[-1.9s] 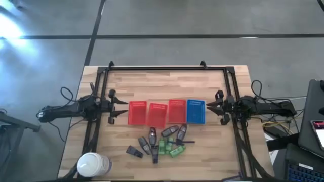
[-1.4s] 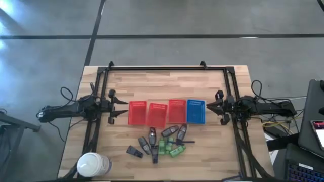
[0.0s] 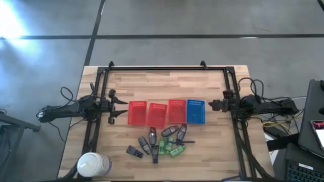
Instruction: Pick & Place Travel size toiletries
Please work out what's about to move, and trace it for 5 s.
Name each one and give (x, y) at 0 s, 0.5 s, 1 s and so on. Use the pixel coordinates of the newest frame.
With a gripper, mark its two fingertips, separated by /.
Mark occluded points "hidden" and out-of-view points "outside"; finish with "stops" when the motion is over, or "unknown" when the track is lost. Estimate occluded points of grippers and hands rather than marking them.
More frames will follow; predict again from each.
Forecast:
dark blue razor: (186, 142) (186, 142) (186, 142) hidden hidden hidden hidden hidden hidden hidden (196, 111)
dark blue razor: (176, 143) (176, 143) (176, 143) (176, 143) (176, 143) (179, 142) (183, 141) stops
robot's right gripper: (211, 104)/(207, 104) (203, 129)/(205, 125) (194, 144)/(194, 135) (188, 144)/(188, 138) (187, 144)/(187, 139) (187, 142)/(187, 141) (186, 138)/(186, 137) (191, 114)/(192, 114) (197, 114)/(199, 114) (189, 115)/(195, 112) (193, 145)/(191, 137)

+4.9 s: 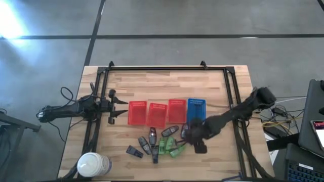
dark blue razor: (183, 141) (183, 141) (184, 140) hidden hidden (197, 112) stops
robot's right gripper: (193, 143)/(192, 135) (188, 144)/(187, 138) (189, 141)/(189, 140) (196, 117)/(198, 117) (195, 116)/(198, 116) (187, 129)/(190, 123) (187, 149)/(183, 140) (183, 153)/(178, 142) (190, 143)/(185, 133) (184, 134)/(186, 125) (187, 140)/(193, 135)

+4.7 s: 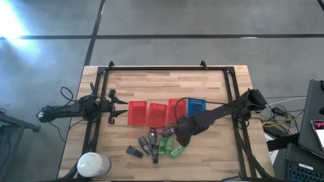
gray bottle: hidden hidden hidden hidden (184, 130) (186, 131) (188, 131) (189, 134) (188, 135) (176, 118) (175, 111)
robot's right gripper: (185, 136)/(190, 129) (188, 141)/(194, 136) (186, 142)/(192, 139) (180, 139)/(189, 141) (181, 129)/(190, 131) (182, 130)/(190, 133) (185, 131)/(192, 132) (185, 132)/(192, 131) (188, 141)/(194, 140) (171, 113)/(178, 113) (170, 113)/(178, 113)

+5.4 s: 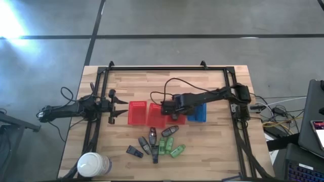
gray bottle: (170, 131) (170, 131) hidden hidden hidden hidden hidden hidden hidden hidden (180, 109)
robot's right gripper: (169, 113)/(179, 113) (165, 135)/(173, 128) (167, 140)/(167, 129) (171, 142)/(167, 131) (172, 138)/(168, 129) (170, 135)/(166, 127) (171, 139)/(167, 129) (171, 140)/(168, 132) (171, 139)/(168, 133) (174, 136)/(172, 129) (176, 105)/(182, 104)

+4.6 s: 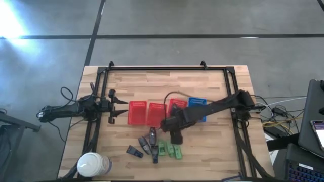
green bottle: (178, 151) (178, 151) (178, 151) (178, 151) (178, 151) (178, 151) (178, 151) (178, 151) (178, 150) (174, 144) (168, 130)
robot's right gripper: (171, 131)/(171, 124) (175, 107)/(181, 106) (176, 108)/(186, 109) (178, 127)/(188, 123) (176, 153)/(186, 151) (175, 160)/(184, 156) (174, 151)/(183, 147) (175, 150)/(184, 146) (174, 151)/(181, 149) (172, 144)/(176, 143) (166, 123)/(170, 123)

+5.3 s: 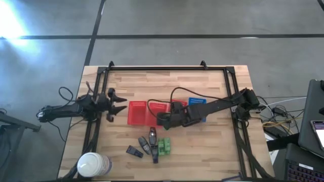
green bottle: (166, 122) (163, 118) (158, 108) (155, 96) (154, 94) (154, 94) (154, 94) hidden hidden hidden (136, 109)
robot's left gripper: (127, 101)/(127, 107) (126, 98)/(124, 98) (127, 100)/(127, 103) (138, 97)/(139, 102) (146, 95)/(149, 103) (153, 94)/(156, 102) (152, 91)/(156, 99) (154, 92)/(158, 99) (155, 95)/(157, 100) (151, 99)/(153, 102) (138, 111)/(140, 112)
robot's right gripper: (165, 119)/(169, 119) (161, 116)/(165, 115) (156, 105)/(159, 104) (154, 93)/(157, 93) (153, 90)/(156, 90) (154, 89)/(157, 90) (153, 90)/(156, 91) (152, 92)/(155, 92) (151, 95)/(155, 95) (155, 98)/(161, 97) (163, 94)/(172, 93)

